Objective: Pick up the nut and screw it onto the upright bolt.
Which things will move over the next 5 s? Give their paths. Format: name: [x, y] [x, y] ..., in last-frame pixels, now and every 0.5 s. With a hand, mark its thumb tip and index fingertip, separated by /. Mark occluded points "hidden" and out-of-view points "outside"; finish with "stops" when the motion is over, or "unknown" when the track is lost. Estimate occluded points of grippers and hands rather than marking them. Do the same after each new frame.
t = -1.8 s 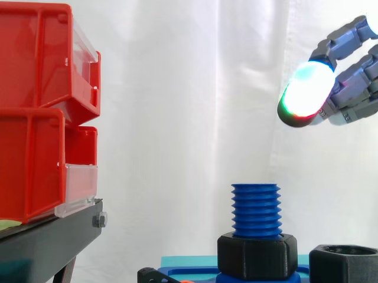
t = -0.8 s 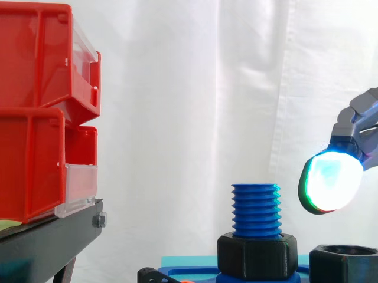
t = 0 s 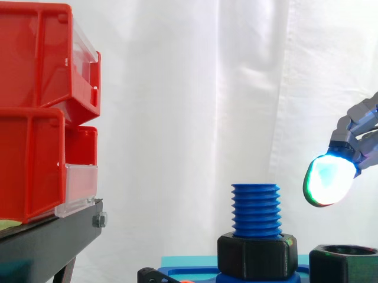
five-fingered robot hand: [377, 171]/[319, 200] [373, 157]/[316, 189] [367, 142]/[314, 177] [372, 160]/[316, 193] [377, 189]/[315, 206] [377, 224]/[309, 219] [377, 237]/[308, 227] [377, 245]/[313, 235] [377, 249]/[317, 241] [376, 242]/[317, 234] [373, 232]/[322, 228]

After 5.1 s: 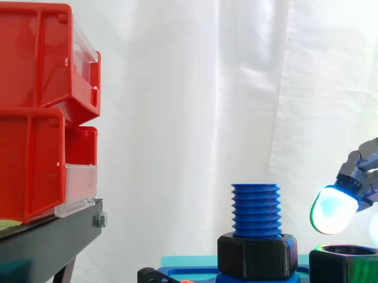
black hex nut: [348, 268] [348, 268] [348, 268] [348, 268] [348, 268] [350, 269] [351, 269] [349, 268] [351, 269] [358, 240] [352, 178]
five-fingered robot hand: [373, 232]/[324, 229] [376, 218]/[325, 224] [375, 220]/[327, 231] [371, 239]/[326, 248] [369, 243]/[324, 249] [371, 256]/[328, 255] [371, 267]/[331, 259] [366, 266]/[336, 265] [369, 266]/[341, 271] [377, 229]/[341, 241] [367, 161]/[333, 187]

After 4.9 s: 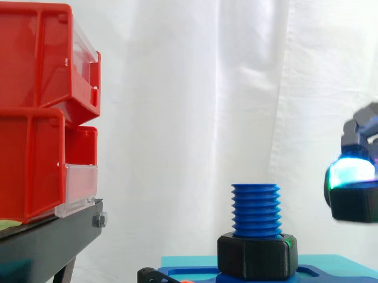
black hex nut: [363, 202] [306, 83] [252, 79] [245, 125] [252, 155] [256, 167] [256, 169] [255, 167] [255, 170] [256, 174] [256, 175]
five-fingered robot hand: [377, 187]/[347, 206] [325, 54]/[280, 107] [281, 50]/[220, 103] [275, 101]/[214, 141] [280, 131]/[220, 165] [283, 145]/[225, 178] [283, 149]/[228, 184] [281, 148]/[228, 186] [281, 149]/[228, 186] [282, 153]/[228, 184] [282, 154]/[228, 184]

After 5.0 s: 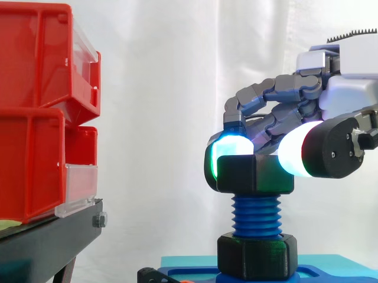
black hex nut: [256, 175] [257, 175] [257, 175] [257, 175] [257, 177] [256, 178] [257, 179] [260, 184] [259, 183] stops
five-fingered robot hand: [282, 154]/[228, 184] [283, 154]/[231, 187] [284, 155]/[232, 189] [284, 156]/[232, 190] [285, 158]/[232, 190] [285, 160]/[232, 189] [286, 162]/[233, 191] [290, 163]/[233, 196] [285, 138]/[216, 190] [281, 105]/[199, 178] [275, 34]/[182, 144]

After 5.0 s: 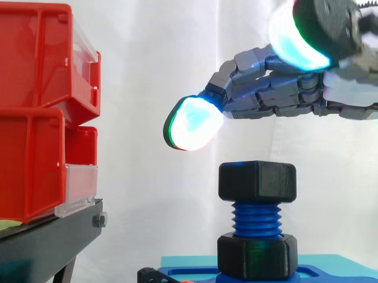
black hex nut: [258, 182] [257, 182] [256, 182] [256, 182] [259, 184] [257, 187] [255, 189] [255, 189] [256, 188] stops
five-fingered robot hand: [275, 34]/[182, 144] [278, 38]/[187, 154] [281, 41]/[192, 164] [283, 45]/[197, 173] [276, 70]/[217, 183] [269, 87]/[250, 190] [262, 64]/[233, 162] [252, 37]/[174, 142] [246, 73]/[177, 193] [244, 89]/[204, 212] [240, 93]/[216, 208]

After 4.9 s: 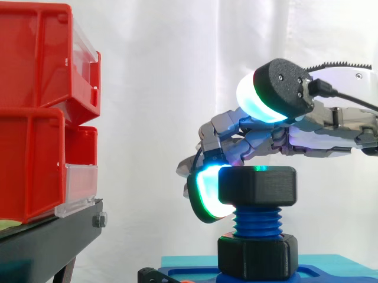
five-fingered robot hand: [241, 96]/[222, 213] [237, 81]/[194, 185] [232, 67]/[167, 162] [230, 59]/[155, 169] [239, 87]/[177, 201] [244, 110]/[196, 211] [241, 111]/[196, 205] [238, 93]/[184, 190] [237, 78]/[176, 181] [240, 80]/[193, 191] [240, 87]/[212, 192]

